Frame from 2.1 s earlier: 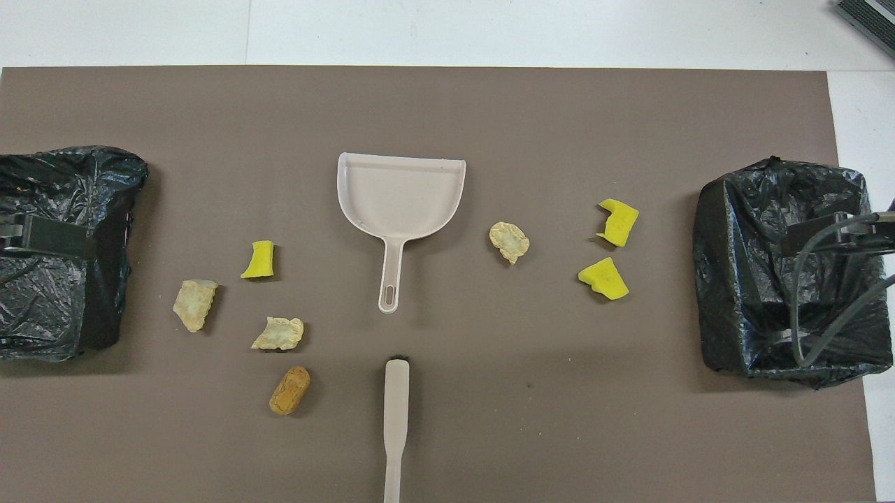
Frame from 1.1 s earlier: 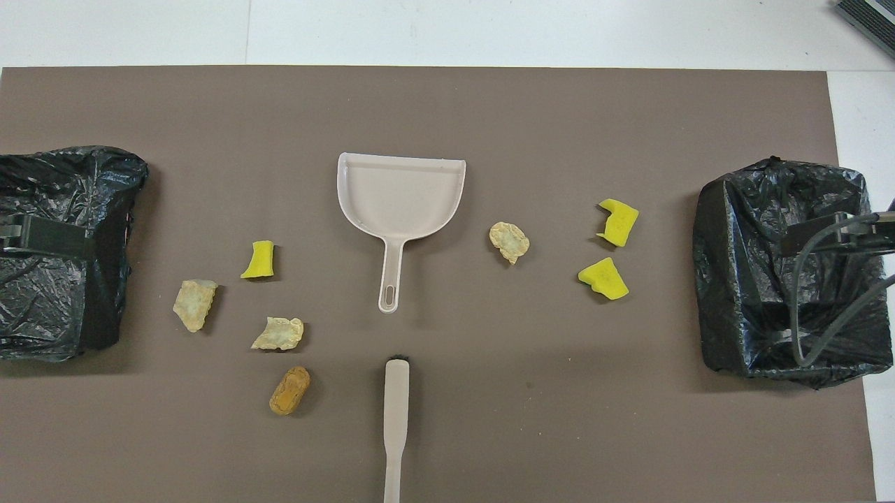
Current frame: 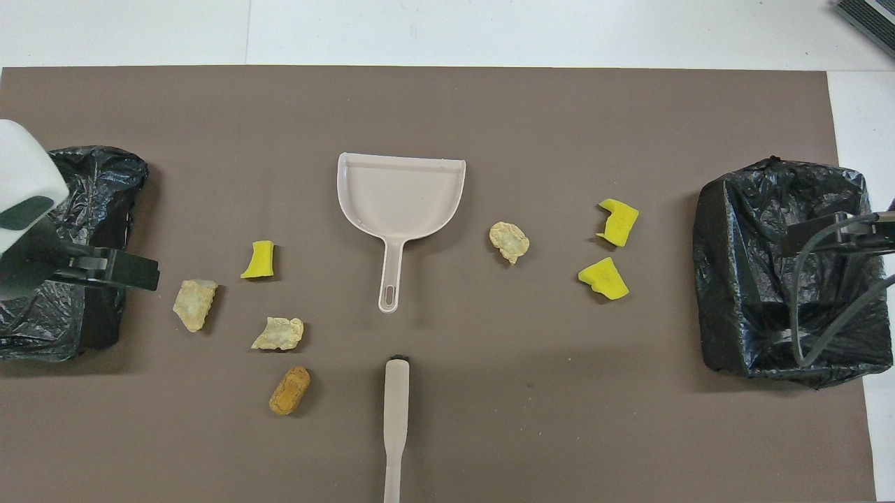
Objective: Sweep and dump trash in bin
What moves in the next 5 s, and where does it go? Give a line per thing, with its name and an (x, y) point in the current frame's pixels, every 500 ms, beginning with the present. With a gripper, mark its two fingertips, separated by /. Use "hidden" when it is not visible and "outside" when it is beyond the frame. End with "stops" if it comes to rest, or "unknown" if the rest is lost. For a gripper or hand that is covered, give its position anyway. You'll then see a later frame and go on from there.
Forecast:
robot's left gripper: (152, 280)/(70, 272) (236, 325)/(160, 313) (313, 376)/(244, 360) (340, 417)/(276, 398) (367, 441)/(307, 422) (398, 472)/(343, 456) (407, 482)/(354, 466) (418, 490)/(365, 476) (419, 491)/(368, 479) (402, 486)/(385, 482) (400, 486)/(385, 483)
robot's right gripper: (867, 246)/(788, 246) (870, 246)/(791, 246) (860, 248)/(781, 249) (848, 250)/(770, 252) (845, 250)/(767, 253) (819, 250)/(744, 254) (744, 248)/(678, 255) (646, 237)/(587, 249) (570, 246)/(512, 255) (479, 260)/(422, 254) (428, 292)/(377, 280)

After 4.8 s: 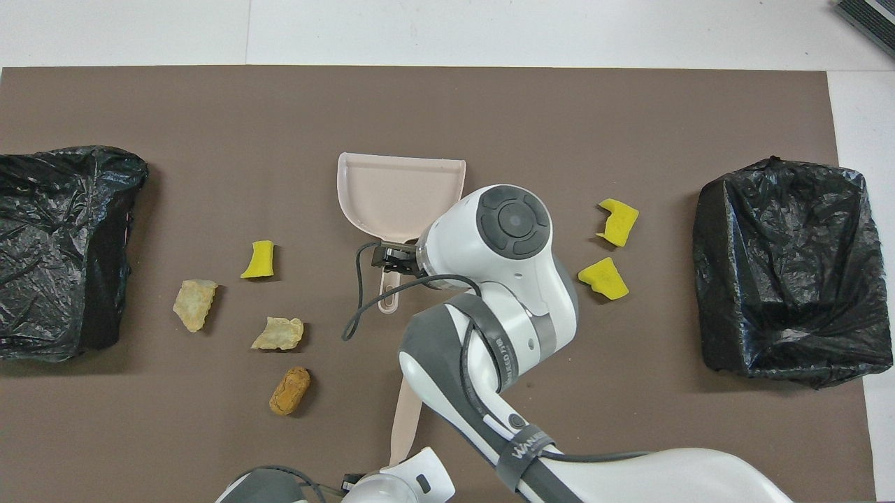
beige dustpan: (400, 215) (400, 215) (400, 215) (400, 217) (407, 211) (394, 210) (427, 236) (455, 267) (463, 299) (462, 308) (462, 313)
beige hand brush: (401, 439) (394, 440) (363, 440) (295, 402) (231, 368) (193, 339) (165, 330) (148, 326) (161, 325) (214, 326) (270, 330)
yellow sponge scrap: (259, 261) (259, 261) (259, 261) (259, 261) (259, 261) (259, 261) (259, 261) (259, 261) (259, 261) (285, 260) (319, 258)
larger croissant piece: (194, 303) (194, 303) (194, 303) (194, 303) (194, 303) (194, 303) (194, 303) (194, 303) (203, 302) (251, 302) (307, 304)
smaller croissant piece: (278, 334) (278, 334) (278, 334) (278, 334) (278, 334) (278, 334) (278, 334) (278, 334) (278, 334) (290, 342) (306, 352)
robot's left gripper: (401, 486)/(386, 482) (396, 489)/(380, 487) (372, 487)/(355, 487) (308, 434)/(290, 438) (252, 395)/(235, 402) (213, 367)/(196, 373) (169, 358)/(152, 360) (148, 356)/(130, 358) (166, 356)/(149, 358) (224, 346)/(209, 345) (276, 357)/(261, 355)
robot's right gripper: (444, 278)/(391, 266) (426, 298)/(376, 288) (423, 289)/(379, 283) (419, 282)/(389, 279) (413, 275)/(395, 273) (424, 281)/(405, 286) (501, 280)/(487, 293) (535, 283)/(528, 301) (538, 289)/(536, 308) stops

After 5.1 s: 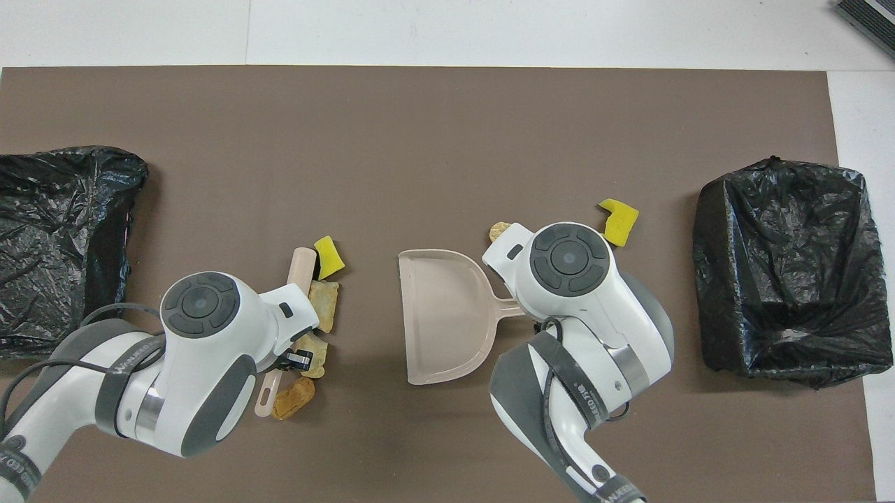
beige hand brush: (285, 331) (337, 355) (392, 384) (380, 395) (349, 429) (313, 455) (287, 461) (299, 456) (331, 442) (362, 415) (425, 416)
yellow sponge scrap: (329, 257) (381, 274) (434, 279) (434, 279) (434, 280) (437, 281) (442, 282) (444, 284) (441, 284) (427, 286) (428, 279)
larger croissant piece: (322, 305) (375, 329) (436, 354) (439, 354) (439, 354) (444, 355) (448, 355) (449, 357) (446, 358) (431, 360) (447, 356)
smaller croissant piece: (310, 355) (333, 373) hidden hidden hidden (344, 377) (344, 377) (346, 375) (352, 368) (372, 343) (392, 317)
golden brown nugget: (292, 398) (301, 402) hidden hidden hidden hidden (301, 402) (311, 401) (341, 399) (370, 368) (416, 335)
robot's left gripper: (287, 362)/(272, 359) (330, 384)/(316, 380) (398, 416)/(383, 411) (390, 425)/(373, 425) (370, 465)/(353, 471) (330, 482)/(314, 493) (302, 496)/outside (311, 478)/(296, 489) (353, 459)/(339, 469) (388, 435)/(375, 445) (451, 439)/(437, 447)

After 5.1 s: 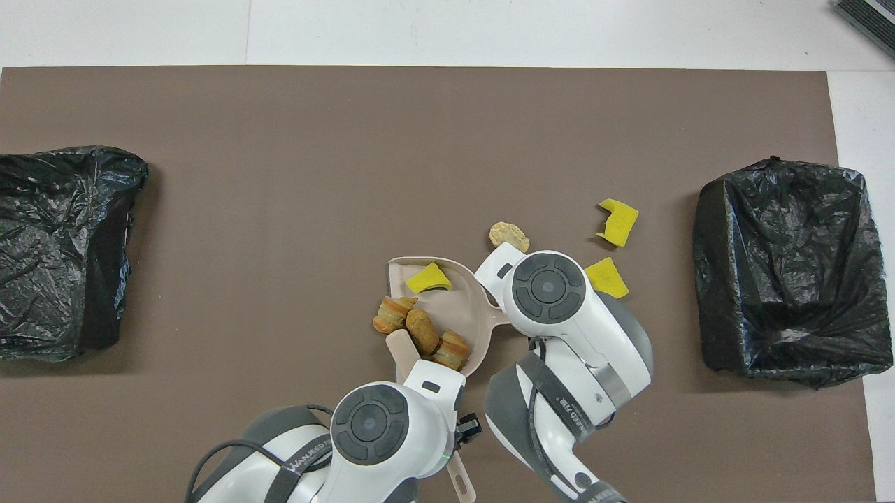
beige dustpan: (453, 321) (453, 321) (453, 321) (454, 321) (458, 315) (464, 308) (482, 300) (514, 284) (606, 264) (715, 242) (816, 245)
beige hand brush: (434, 416) (446, 411) (425, 393) (363, 359) (366, 369) (394, 384) (386, 387) (368, 389) (371, 414) (381, 446) (383, 453)
yellow sponge scrap: (428, 278) (428, 278) (428, 278) (429, 277) (434, 271) (441, 265) (457, 255) (486, 237) (577, 216) (686, 194) (790, 198)
larger croissant piece: (449, 355) (460, 351) (458, 349) (453, 347) (455, 342) (462, 337) (481, 329) (514, 315) (599, 297) (699, 277) (802, 282)
smaller croissant piece: (394, 314) (394, 314) (395, 314) (397, 312) (407, 313) (431, 320) (446, 314) (475, 302) (559, 281) (661, 258) (758, 260)
golden brown nugget: (422, 331) (453, 316) (449, 312) (437, 310) (445, 305) (460, 298) (477, 289) (508, 273) (597, 254) (704, 234) (806, 236)
robot's left gripper: (457, 441)/(442, 448) (460, 442)/(444, 443) (444, 427)/(427, 427) (363, 383)/(347, 384) (364, 399)/(349, 397) (406, 417)/(390, 414) (392, 413)/(377, 412) (377, 417)/(360, 417) (372, 467)/(356, 466) outside (390, 502)/outside
robot's right gripper: (532, 303)/(534, 321) (532, 303)/(534, 321) (533, 303)/(534, 321) (533, 303)/(534, 321) (538, 300)/(539, 318) (544, 296)/(544, 314) (556, 287)/(557, 305) (597, 265)/(599, 284) (682, 231)/(687, 251) (800, 235)/(802, 255) outside

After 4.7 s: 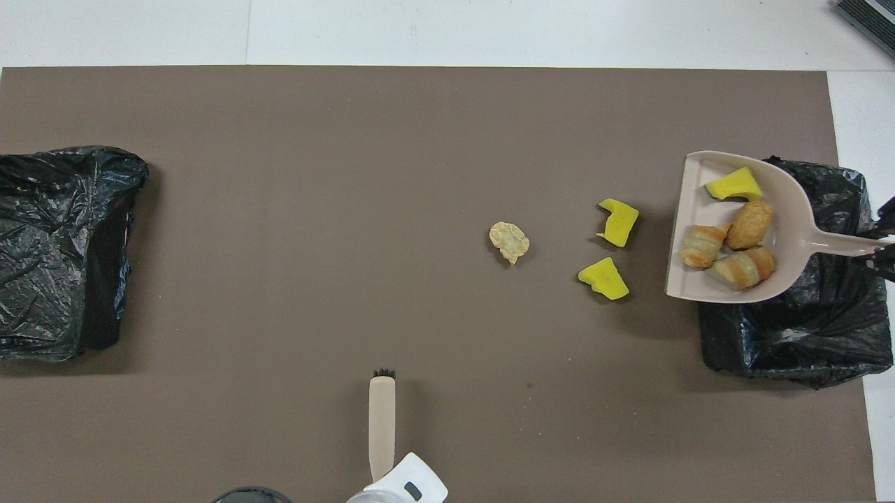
beige dustpan: (761, 232) (853, 254) (886, 254) (890, 246) (891, 239) (872, 239) (812, 225) (712, 210) (594, 204) (502, 212) (418, 218)
yellow sponge scrap: (734, 184) (827, 207) (857, 214) (835, 213) (815, 211) (807, 205) hidden hidden hidden hidden (807, 205)
larger croissant piece: (743, 268) (842, 290) (849, 295) (833, 286) (819, 275) (811, 260) (811, 260) hidden hidden hidden (811, 260)
smaller croissant piece: (703, 246) (795, 269) (785, 275) (782, 277) (780, 278) (780, 278) (780, 278) hidden hidden hidden (780, 278)
golden brown nugget: (750, 224) (843, 244) (817, 257) (821, 258) (824, 257) (824, 251) hidden hidden hidden hidden (824, 251)
robot's left gripper: outside (396, 500)/(380, 502) (397, 497)/(382, 497) (397, 494)/(377, 495) (418, 492)/(362, 494) (374, 425)/(307, 432) (336, 347)/(261, 346) (295, 301)/(219, 303) (270, 286)/(194, 283) (196, 269)/(122, 263) (156, 257)/(81, 257)
robot's right gripper: (858, 238)/(856, 258) outside outside outside outside outside outside (812, 271)/(792, 286) (646, 285)/(625, 290) (519, 288)/(499, 287) (419, 280)/(400, 278)

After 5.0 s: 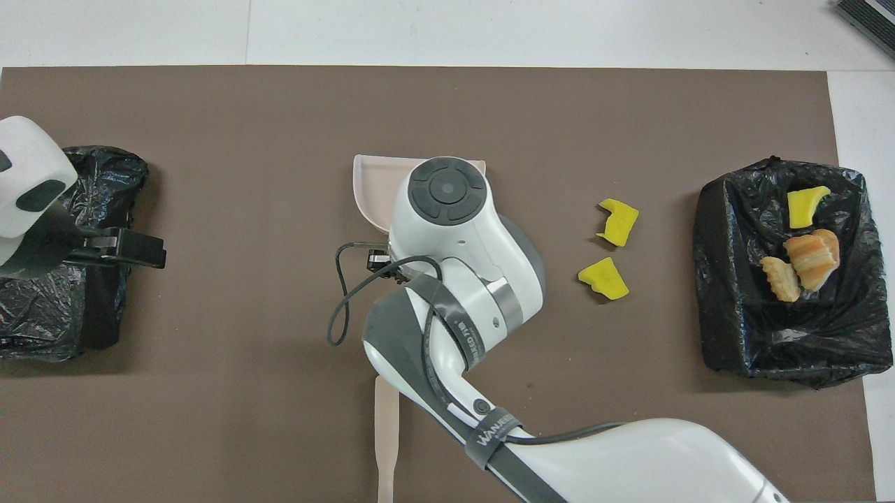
beige dustpan: (418, 218) (404, 218) stops
beige hand brush: (386, 447) (386, 447) (386, 447) (386, 447) hidden hidden (386, 447) (389, 448) (404, 442) (433, 417) (528, 376)
robot's left gripper: (157, 257)/(82, 257) (125, 250)/(50, 254) (123, 248)/(47, 253) (113, 240)/(36, 244) (108, 238)/(28, 242) (110, 239)/(29, 242) (183, 237)/(107, 233) (311, 227)/(242, 222) (378, 217)/(319, 212) (399, 229)/(346, 226) (409, 251)/(358, 249)
robot's right gripper: (421, 279)/(402, 277) (404, 279)/(377, 276) (421, 271)/(365, 265) (418, 336)/(360, 336) (417, 404)/(358, 405) (421, 476)/(364, 476) (415, 498)/(364, 498) outside outside (428, 464)/(413, 462) (535, 422)/(518, 418)

